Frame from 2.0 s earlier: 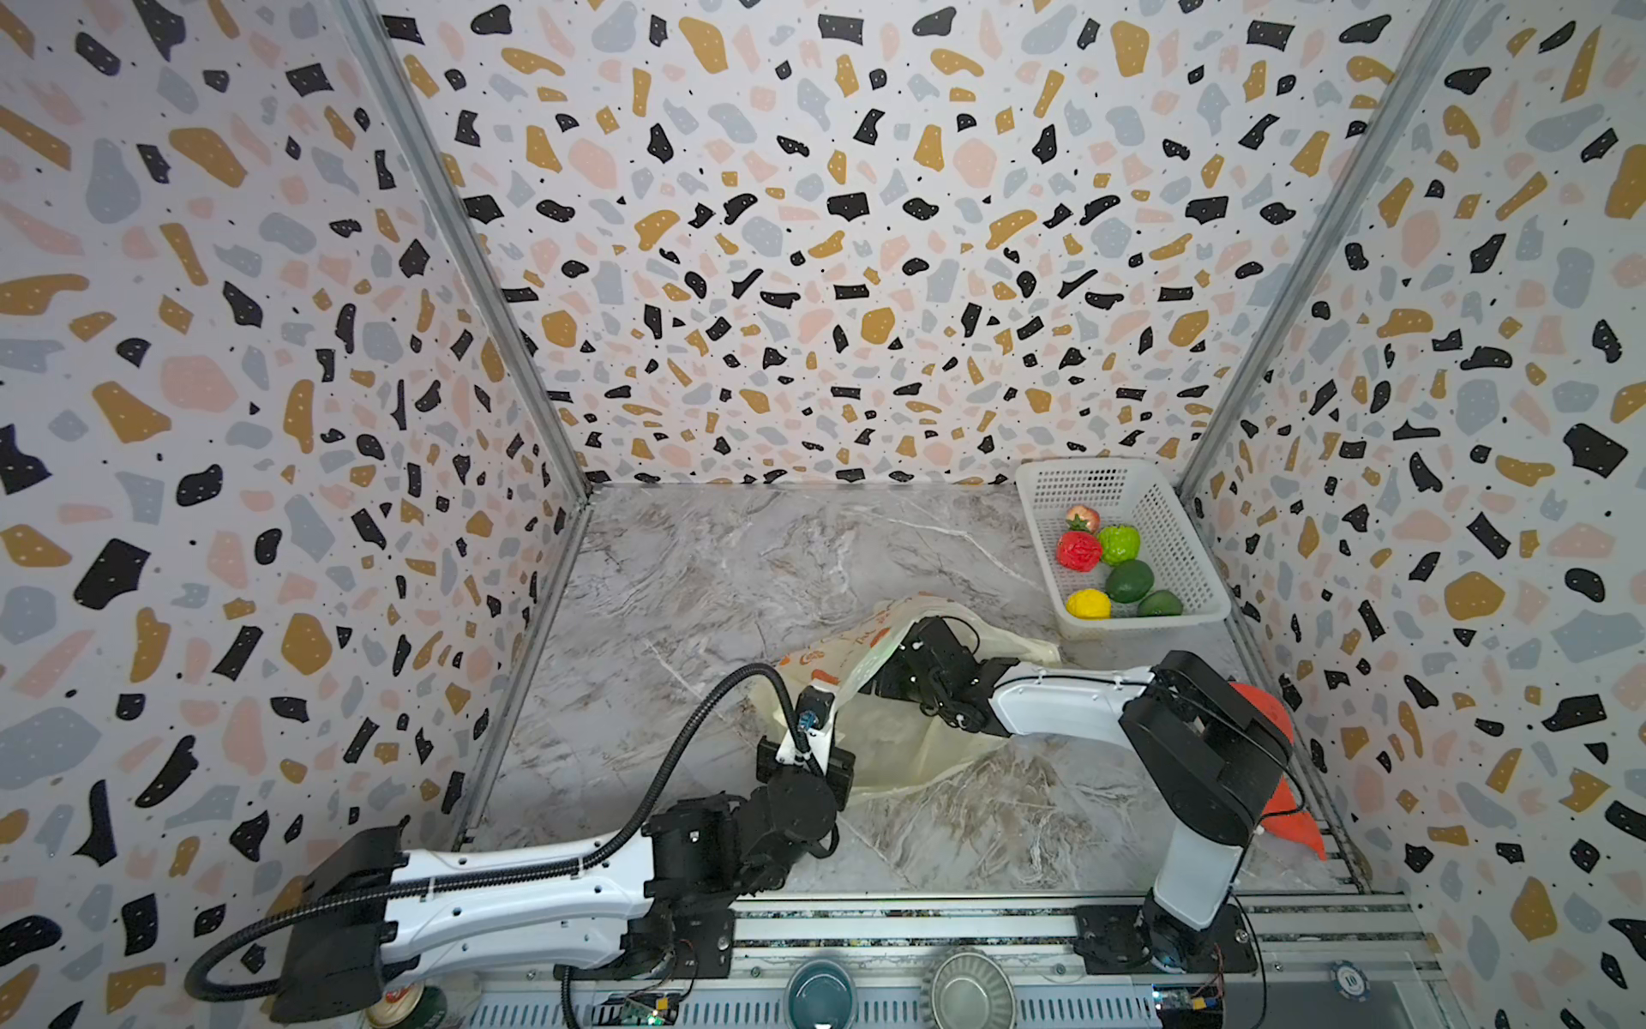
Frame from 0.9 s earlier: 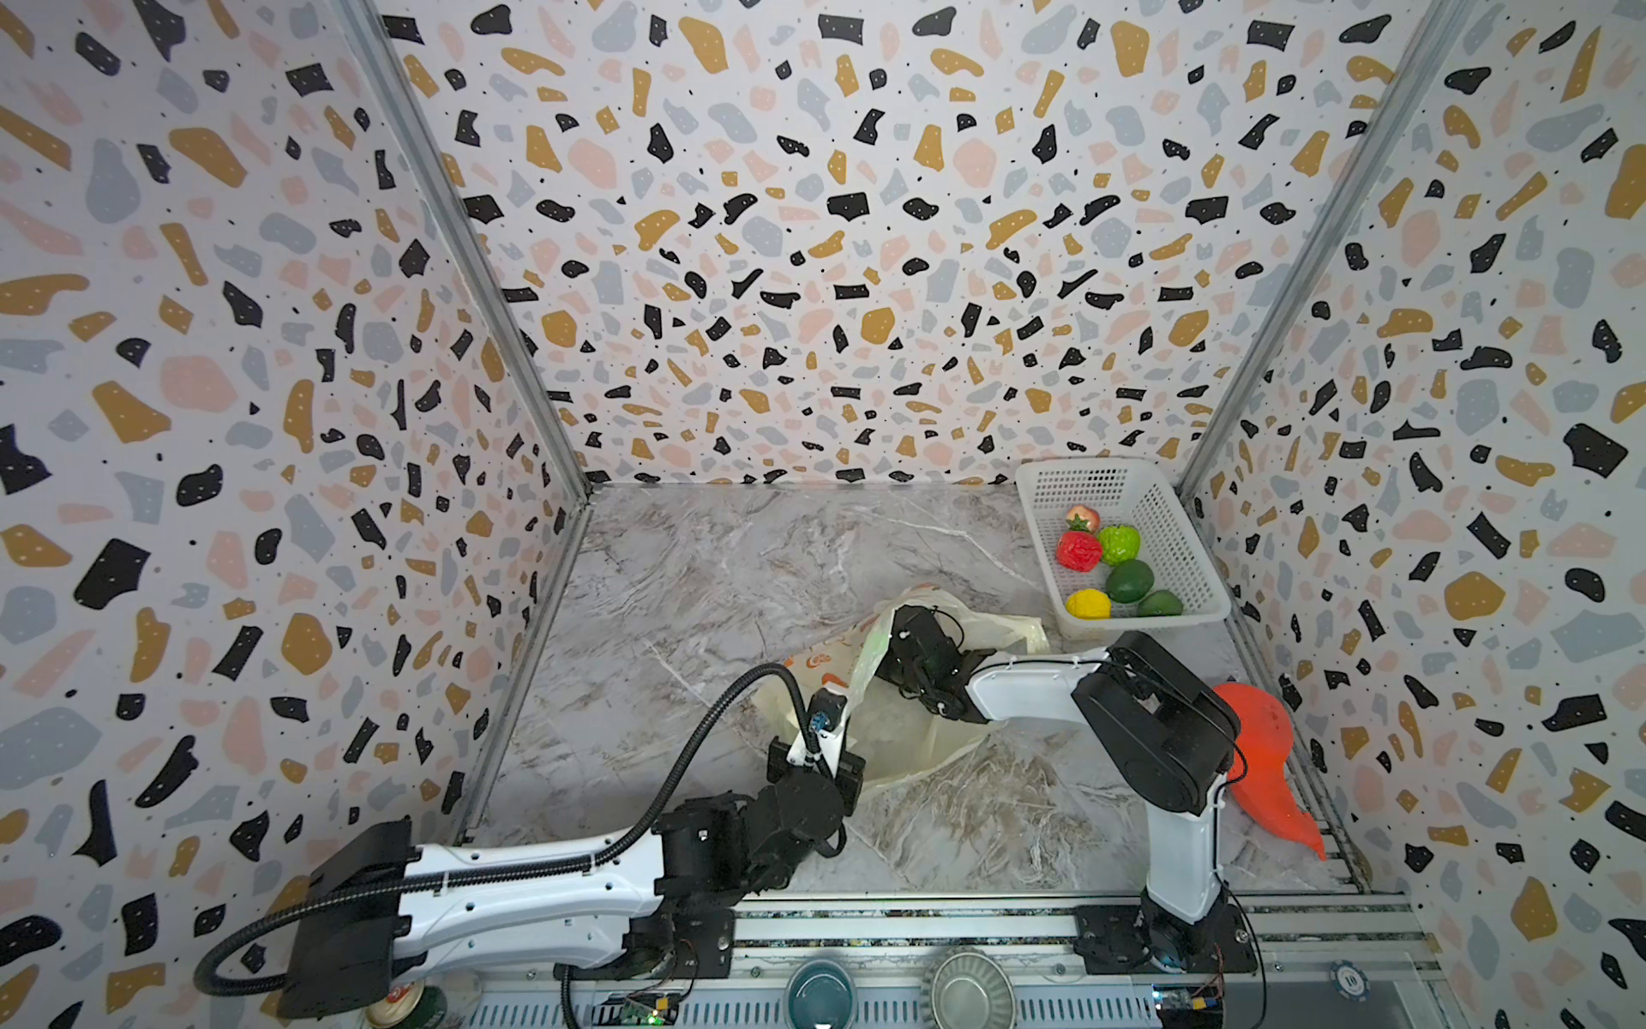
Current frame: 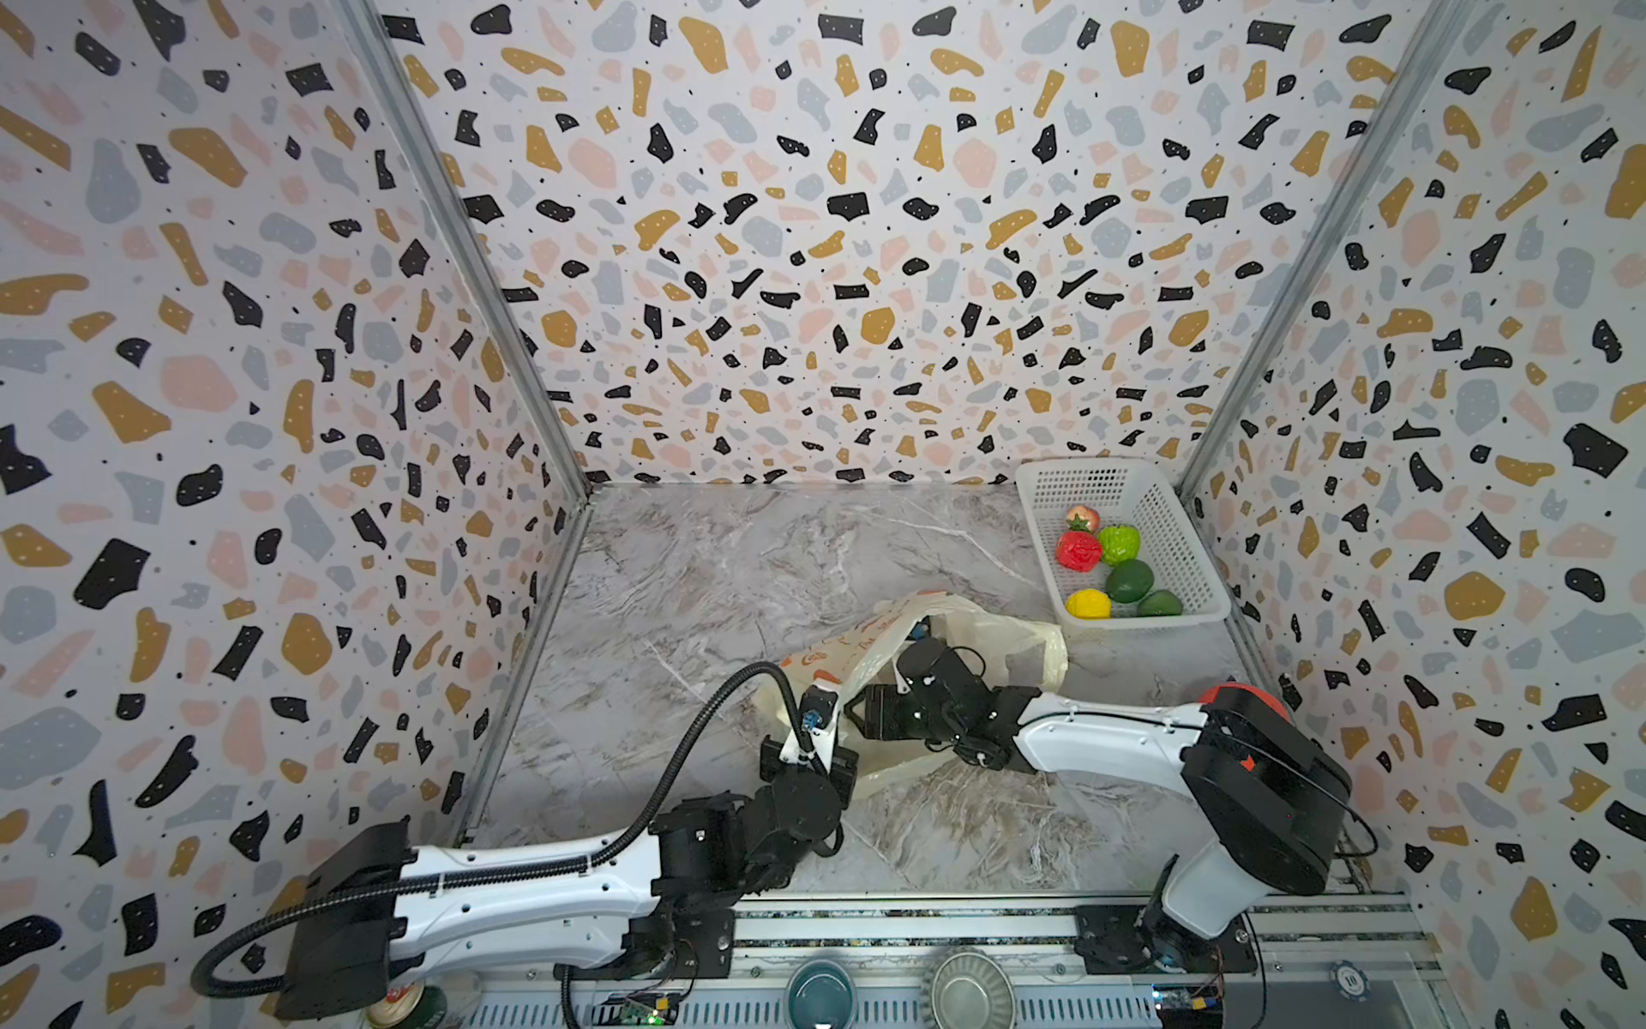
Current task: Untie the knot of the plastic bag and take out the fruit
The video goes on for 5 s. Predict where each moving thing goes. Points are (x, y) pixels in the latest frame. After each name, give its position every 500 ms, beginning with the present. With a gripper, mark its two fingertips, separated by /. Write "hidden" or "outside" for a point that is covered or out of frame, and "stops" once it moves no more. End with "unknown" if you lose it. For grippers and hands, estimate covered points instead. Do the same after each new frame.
cream-colored pear: (862, 707) (866, 712) (893, 687) (952, 601) (1060, 510) (1081, 530) (1070, 566) (1068, 559) (1062, 556) hidden (1060, 553)
right gripper: (846, 718)/(869, 689) (856, 740)/(879, 706) (884, 720)/(911, 686) (937, 633)/(971, 607) (1042, 532)/(1074, 513) (1073, 541)/(1092, 517) (1057, 545)/(1080, 514) (1064, 533)/(1086, 507) (1049, 526)/(1074, 511) (931, 624)/(967, 609) (874, 723)/(910, 700)

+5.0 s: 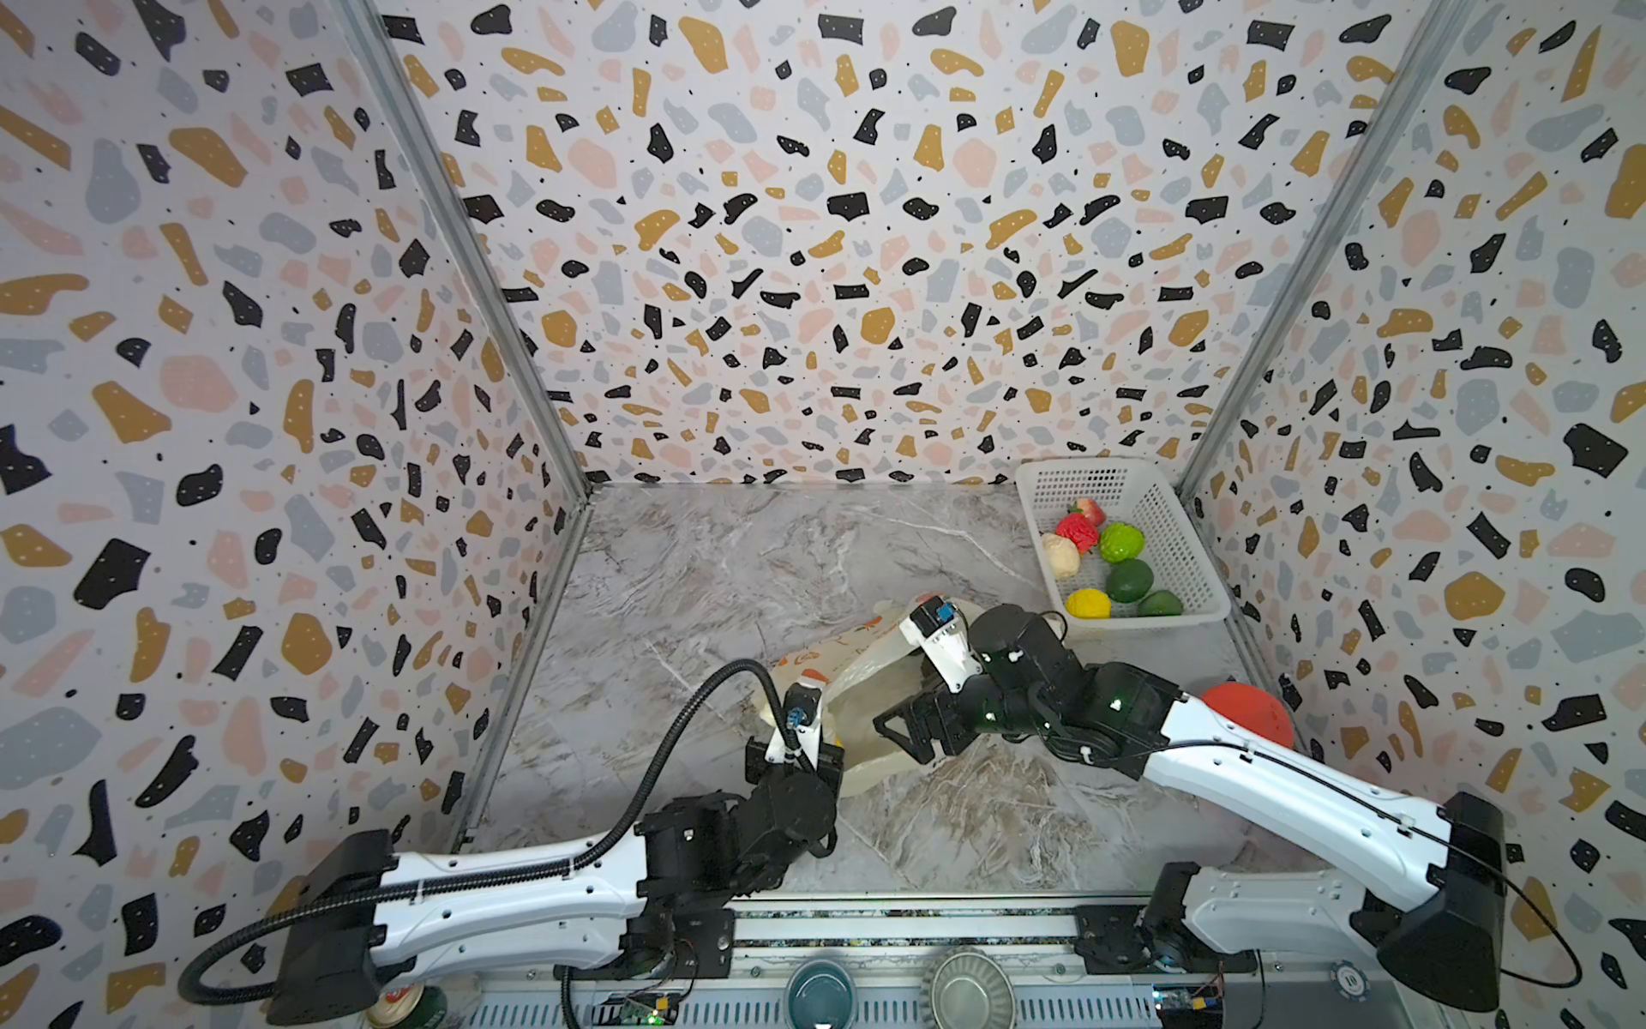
pale yellow plastic bag: (916, 689) (913, 689) (910, 689) (907, 693) (898, 695) (888, 697) (877, 699) (868, 701) (860, 704) stops
dark mangosteen with green stem: hidden hidden (936, 661) (931, 661) hidden hidden hidden hidden hidden hidden (892, 674)
dark brown fruit: hidden hidden (918, 641) hidden hidden hidden hidden hidden hidden hidden (877, 648)
left gripper: (792, 725)/(802, 728) (790, 725)/(800, 728) (792, 725)/(802, 728) (789, 724)/(799, 727) (780, 728)/(790, 731) (771, 731)/(781, 732) (761, 733)/(772, 733) stops
right gripper: (874, 723)/(910, 700) (872, 731)/(905, 710) (887, 756)/(921, 736) (860, 749)/(889, 725) (840, 733)/(866, 705) (825, 734)/(848, 706) (809, 735)/(830, 707) (810, 731)/(832, 703) (817, 726)/(840, 697) (809, 730)/(835, 700) (793, 733)/(823, 702)

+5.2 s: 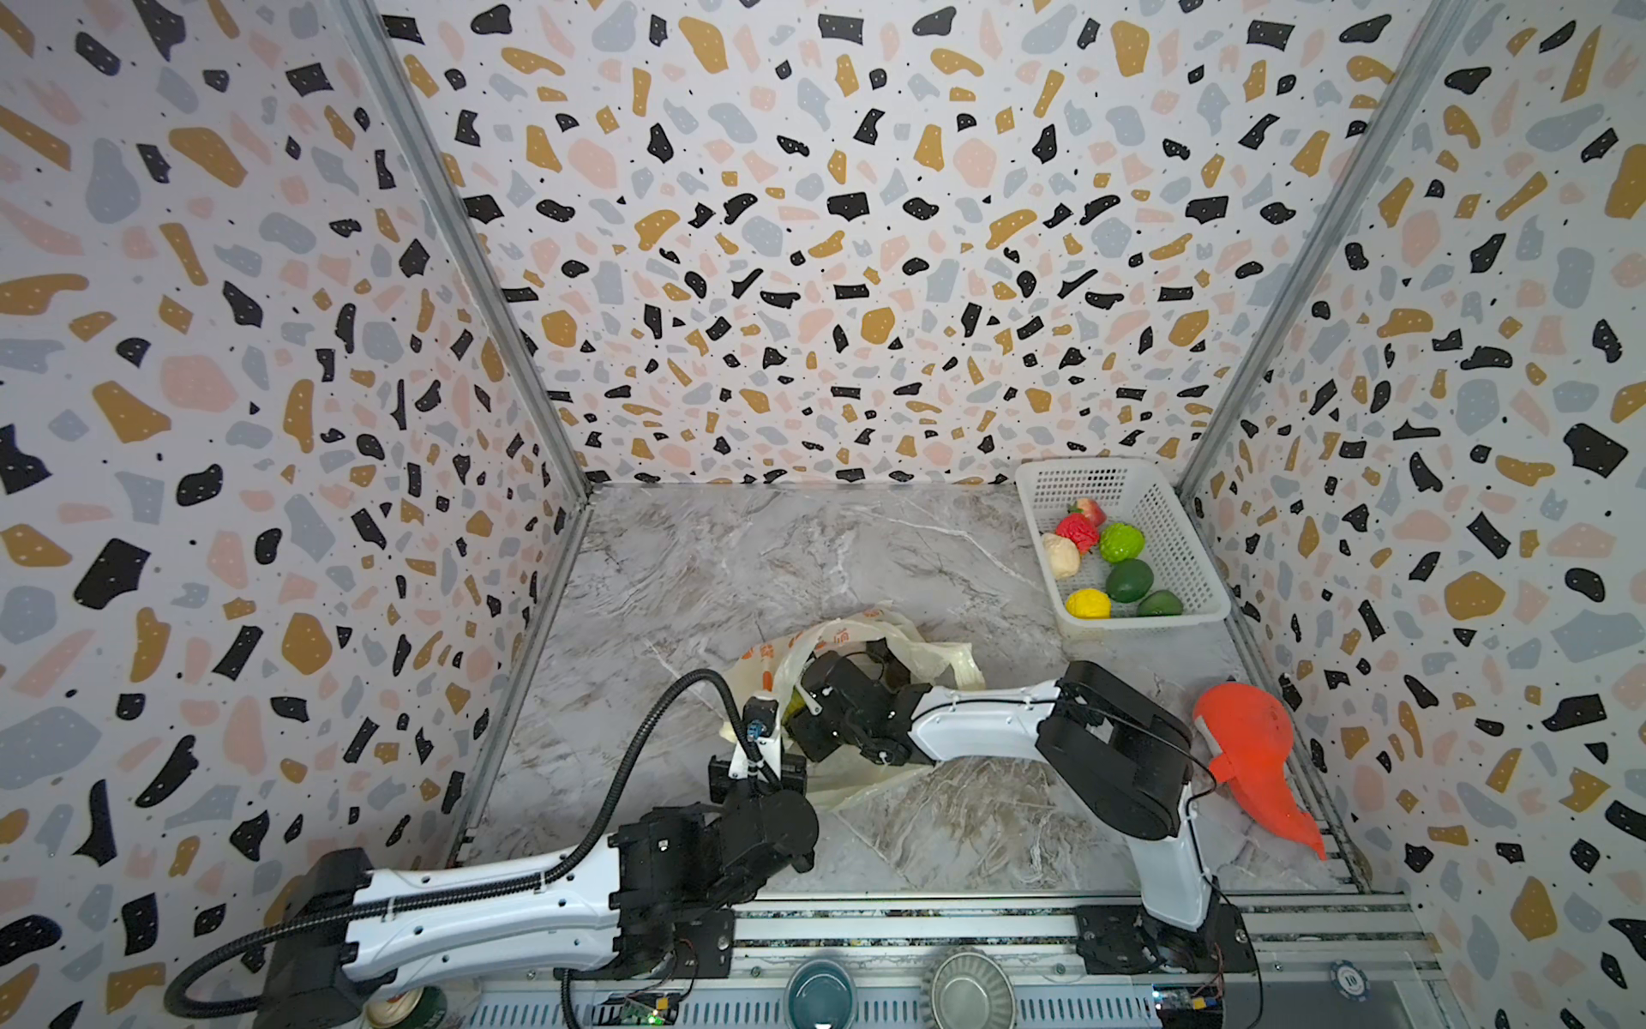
green-yellow mango: (805, 707) (819, 697) (865, 669) (936, 614) (1036, 531) (1110, 521) (1155, 516) (1154, 553) (1152, 566) (1150, 569) hidden
right gripper: (787, 731)/(818, 700) (813, 724)/(841, 696) (859, 698)/(891, 674) (926, 640)/(962, 622) (1021, 552)/(1055, 538) (1093, 543)/(1121, 523) (1134, 528)/(1163, 510) (1135, 550)/(1162, 532) (1136, 537)/(1159, 516) (1115, 529)/(1136, 505) (1016, 561)/(1049, 548)

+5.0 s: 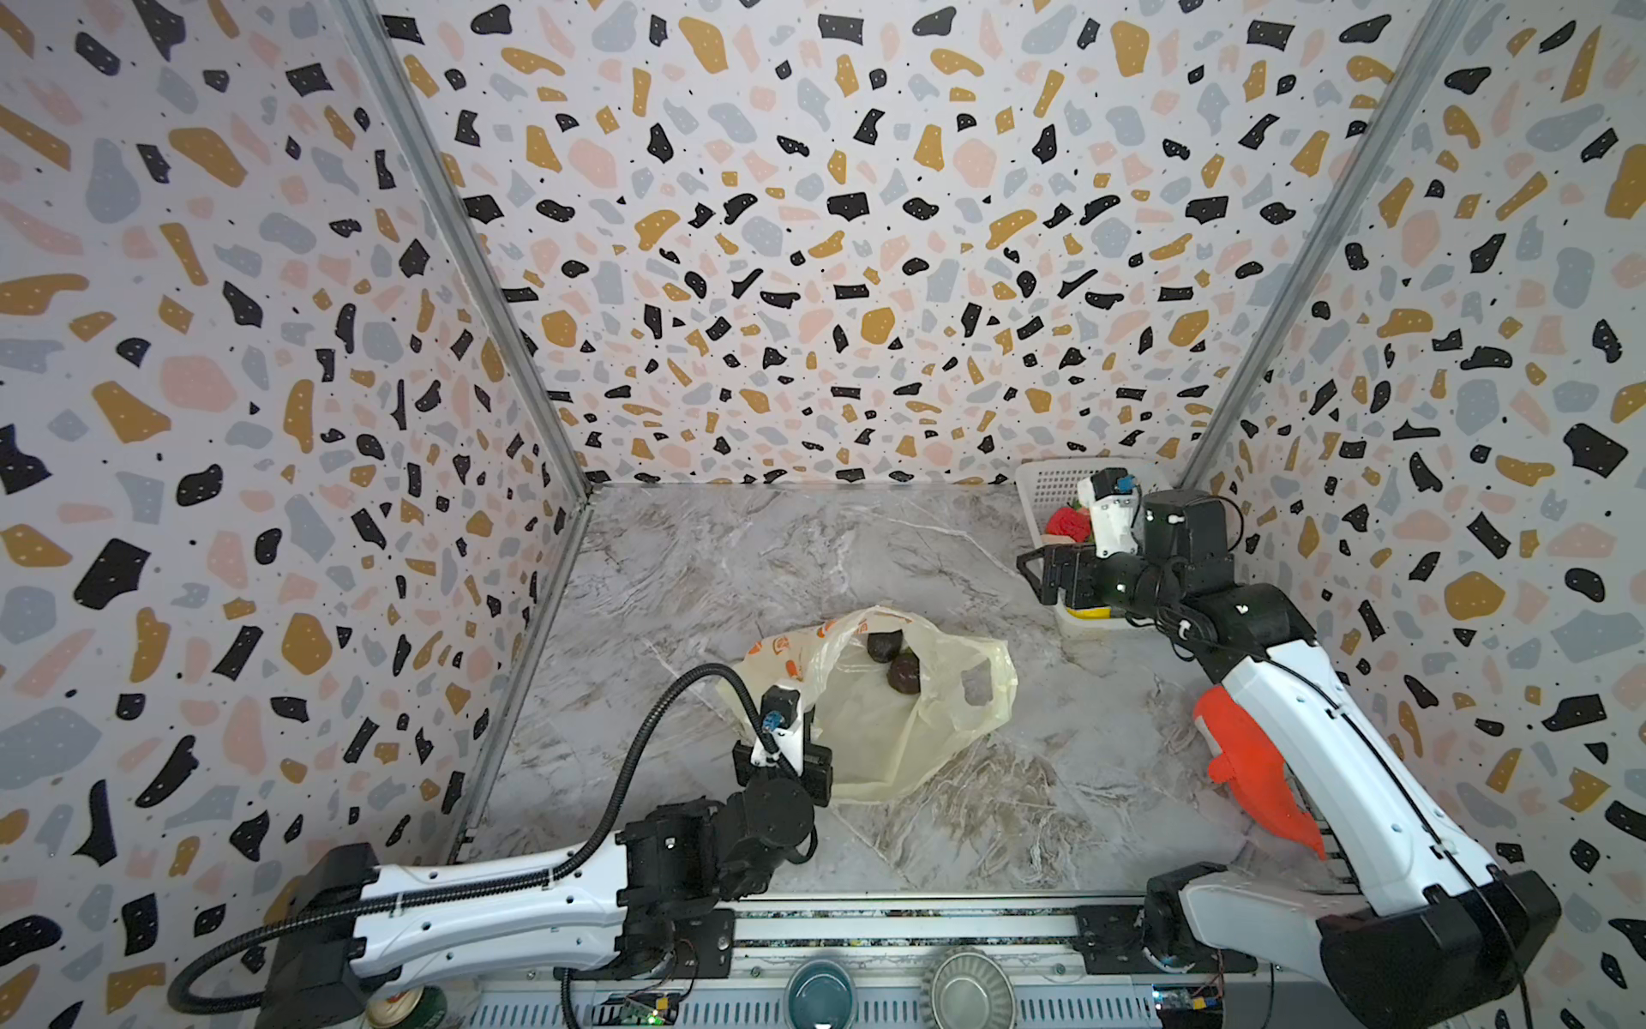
dark mangosteen with green stem: (905, 671) (905, 671) hidden (905, 671) hidden hidden hidden hidden hidden hidden (892, 702)
left gripper: (777, 725)/(787, 725) (788, 725)/(799, 728) (790, 725)/(800, 728) (792, 723)/(802, 726) (793, 723)/(804, 725) (797, 725)/(808, 728) (810, 737)/(821, 740) stops
right gripper: (1016, 561)/(1049, 548) (894, 688)/(933, 670) (852, 694)/(890, 673) (869, 738)/(903, 716) (865, 742)/(894, 718) (862, 724)/(884, 699) (886, 688)/(905, 662) (893, 684)/(913, 656) (899, 682)/(917, 654) (892, 691)/(912, 662) (874, 715)/(898, 687)

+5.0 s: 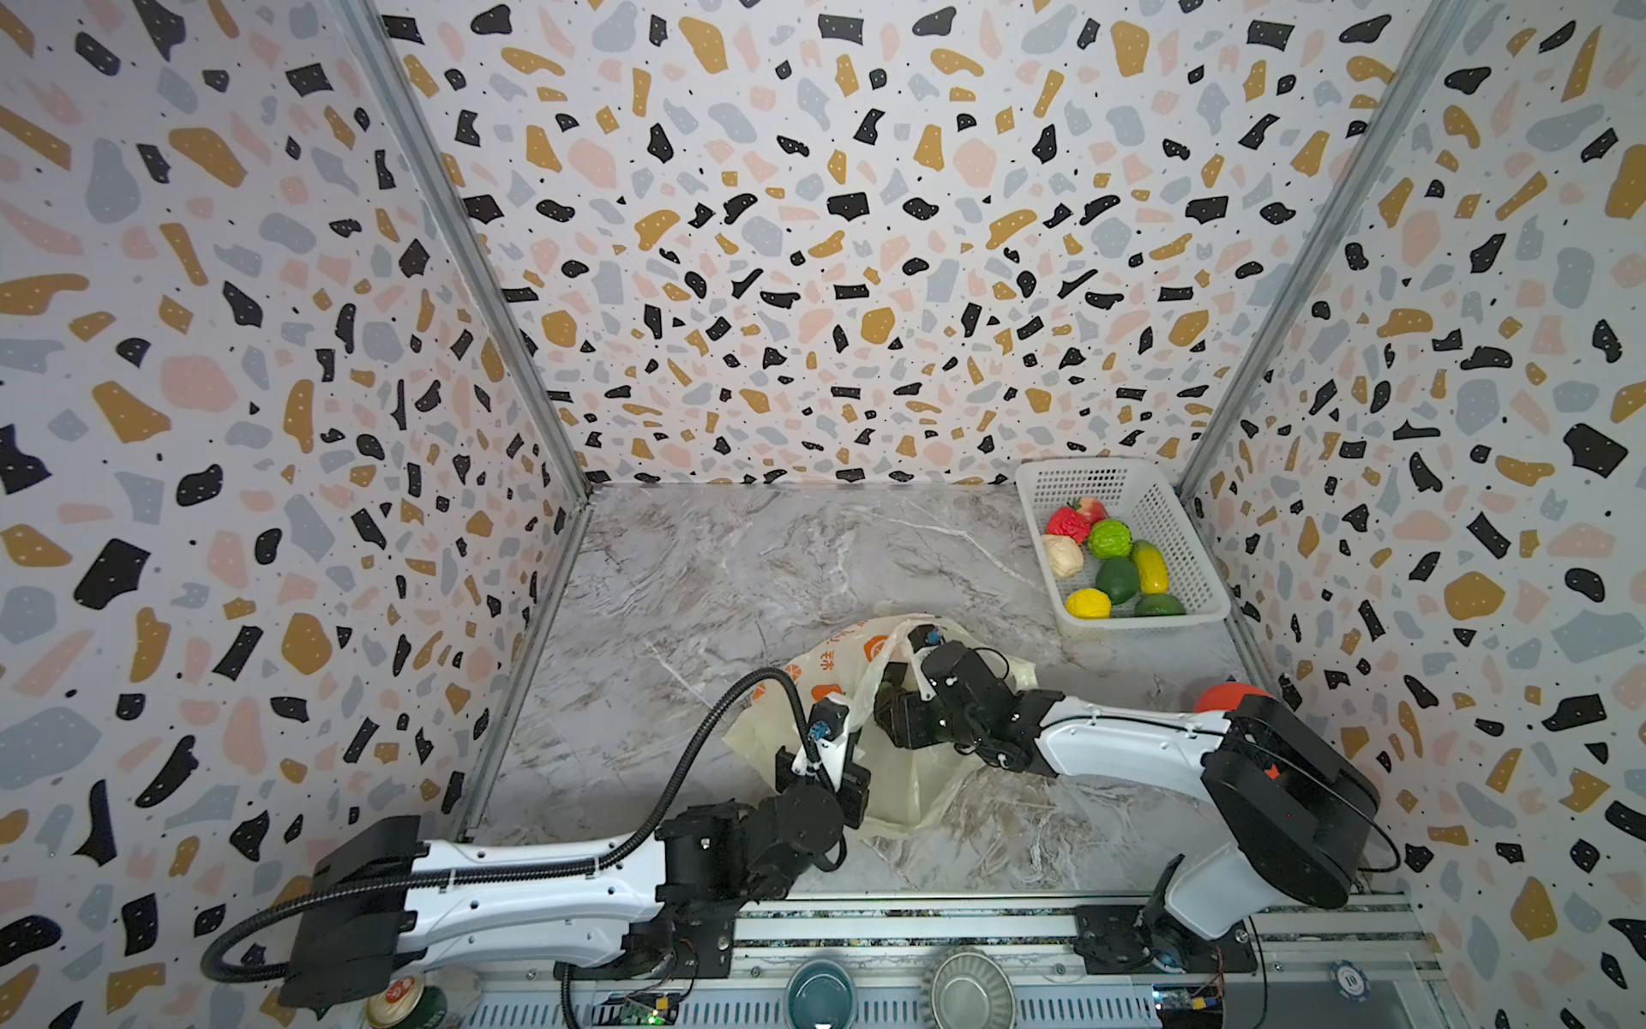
dark mangosteen with green stem: (892, 702) (890, 710) (886, 717) (890, 714) (888, 719) (904, 727) (986, 625) (1070, 557) (1105, 547) (1091, 571) (1088, 576)
right gripper: (874, 715)/(898, 687) (872, 723)/(896, 695) (865, 729)/(891, 701) (870, 724)/(893, 696) (870, 731)/(897, 703) (888, 738)/(916, 712) (969, 635)/(999, 609) (1052, 566)/(1081, 542) (1087, 554)/(1113, 529) (1086, 543)/(1112, 518) (1062, 546)/(1092, 526)

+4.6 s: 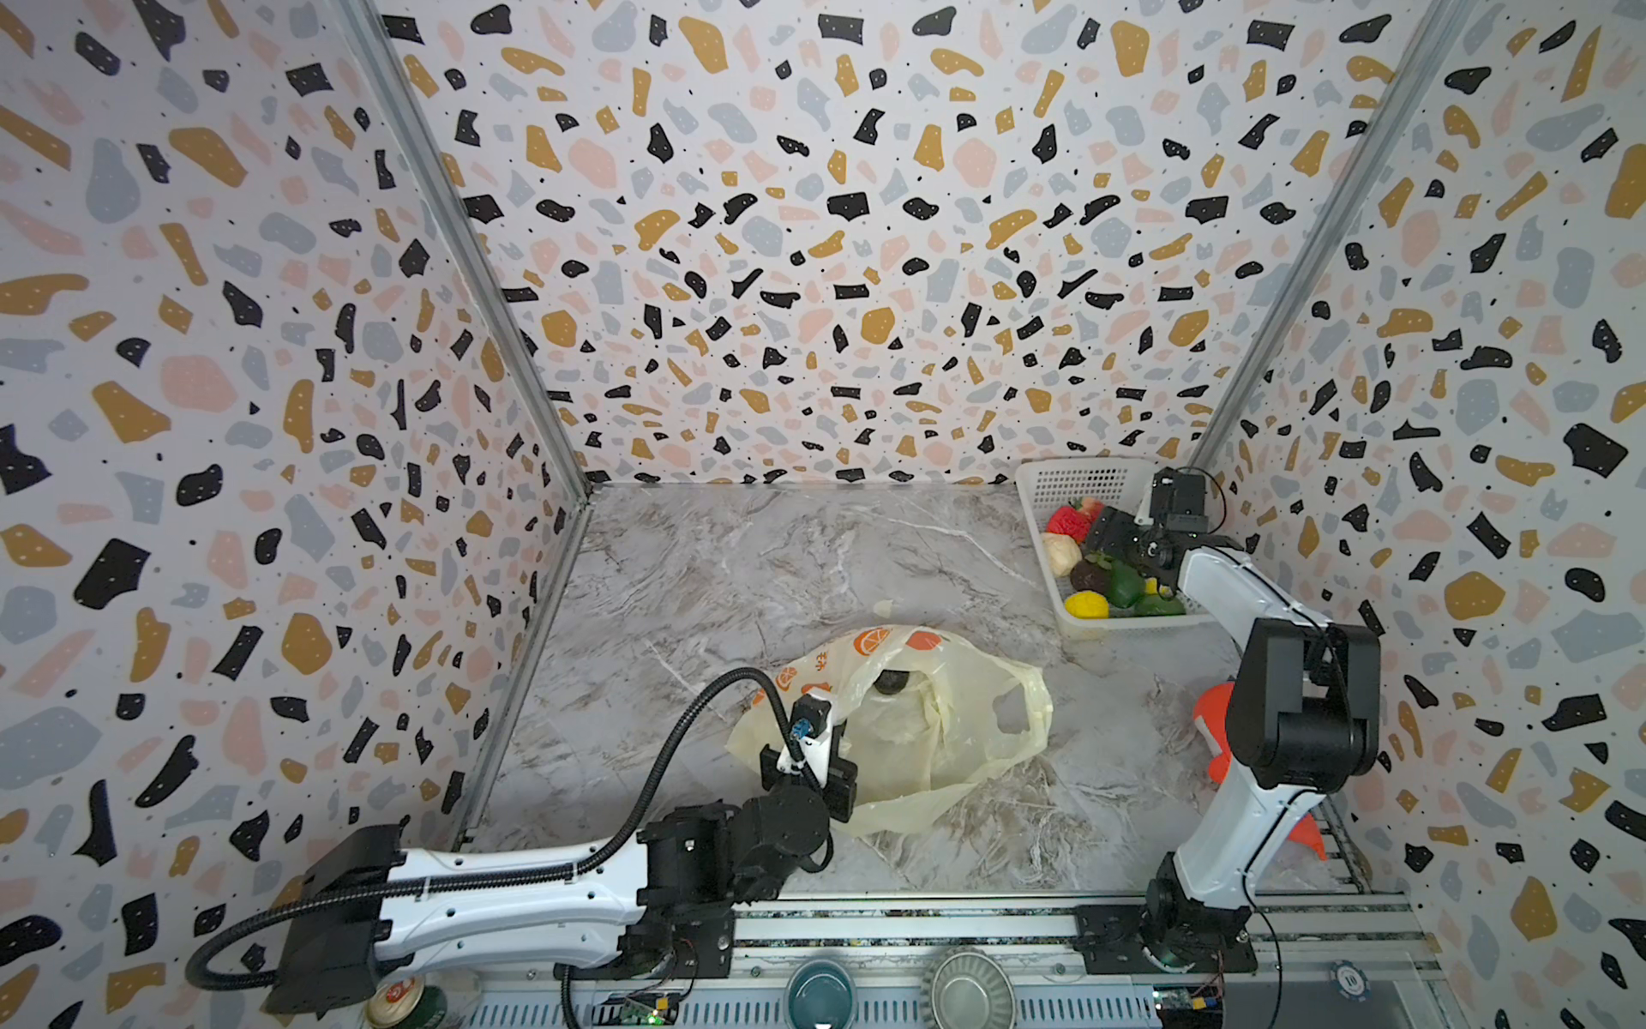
right gripper: (1085, 540)/(1111, 514) (1056, 548)/(1087, 529) (1004, 586)/(1040, 572) (905, 713)/(944, 692) (885, 759)/(918, 738) (888, 764)/(916, 740) (870, 748)/(896, 722) (869, 717)/(891, 690) (878, 698)/(899, 670) stops

